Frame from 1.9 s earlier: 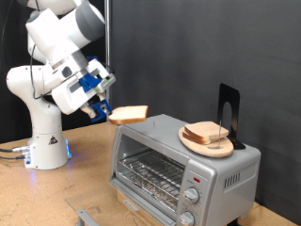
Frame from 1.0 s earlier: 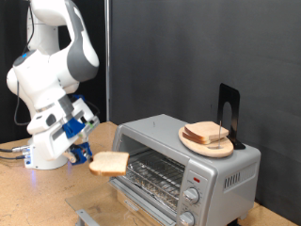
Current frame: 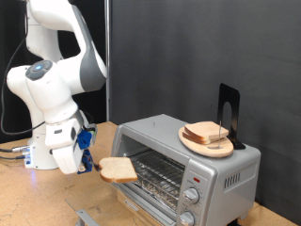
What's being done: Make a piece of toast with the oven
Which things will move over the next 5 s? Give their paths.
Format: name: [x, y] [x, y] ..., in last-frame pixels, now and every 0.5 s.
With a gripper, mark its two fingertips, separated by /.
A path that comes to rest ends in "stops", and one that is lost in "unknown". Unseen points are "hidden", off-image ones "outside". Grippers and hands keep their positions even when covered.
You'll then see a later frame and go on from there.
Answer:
slice of bread: [118, 169] [131, 169] [141, 168] [153, 162] [166, 165] stops
spatula with blue grip block: [87, 162] [99, 162] [109, 159] [118, 154] [113, 158] [109, 154] [100, 147] [91, 141] [89, 127] [109, 113] [137, 102]
gripper: [83, 168]/[86, 156] [97, 166]/[97, 156] [107, 163]/[105, 157] [116, 157]/[112, 151] [111, 161]/[108, 154] [106, 158]/[106, 150] [90, 155]/[92, 147] [87, 145]/[90, 137] [83, 129]/[86, 122] [105, 118]/[106, 111] [135, 106]/[134, 100]

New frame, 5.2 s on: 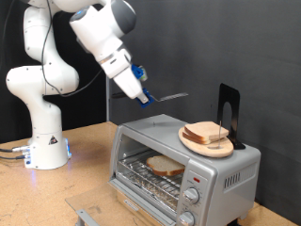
spatula with blue grip block: [148, 97] [161, 103] [160, 117] stops
gripper: [145, 101]/[144, 96] [158, 106]/[157, 101] [157, 119]/[156, 113] [161, 113]/[158, 105] [154, 110]/[151, 101] [127, 117]/[124, 106] [104, 121]/[104, 109] [95, 118]/[103, 97] [86, 121]/[96, 97] [73, 139]/[87, 113] [69, 147]/[83, 121]

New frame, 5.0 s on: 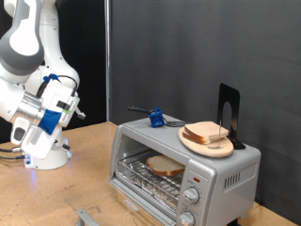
glass oven door: [117, 213] [117, 213] [117, 213] [117, 213] [117, 212] [120, 201] [131, 183] [144, 174] [147, 173] stops
gripper: [69, 147]/[83, 121] [55, 172]/[73, 148] [47, 196]/[66, 172] [57, 210]/[74, 186] [80, 206]/[94, 181] [86, 186]/[96, 160] [100, 159]/[106, 131] [121, 138]/[127, 112] [112, 137]/[120, 112] [98, 139]/[107, 113] [88, 142]/[93, 114]

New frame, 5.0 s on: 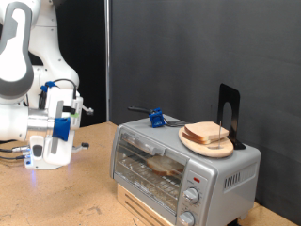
gripper: [88, 142]/[93, 114] [88, 156]/[93, 127] [92, 173]/[98, 144] [112, 190]/[118, 160] [117, 191]/[121, 161] [129, 207]/[134, 177] [149, 220]/[154, 189] outside/[165, 200] outside/[175, 208] outside/[182, 208] outside/[186, 205]

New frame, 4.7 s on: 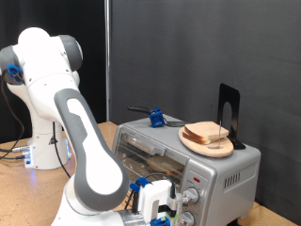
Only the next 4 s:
gripper: outside/[185, 206] outside/[186, 205] outside/[186, 215] [184, 224]/[184, 221] [184, 223]/[183, 219] [182, 222]/[181, 218] [170, 218]/[170, 215] outside/[160, 215] outside/[148, 208]

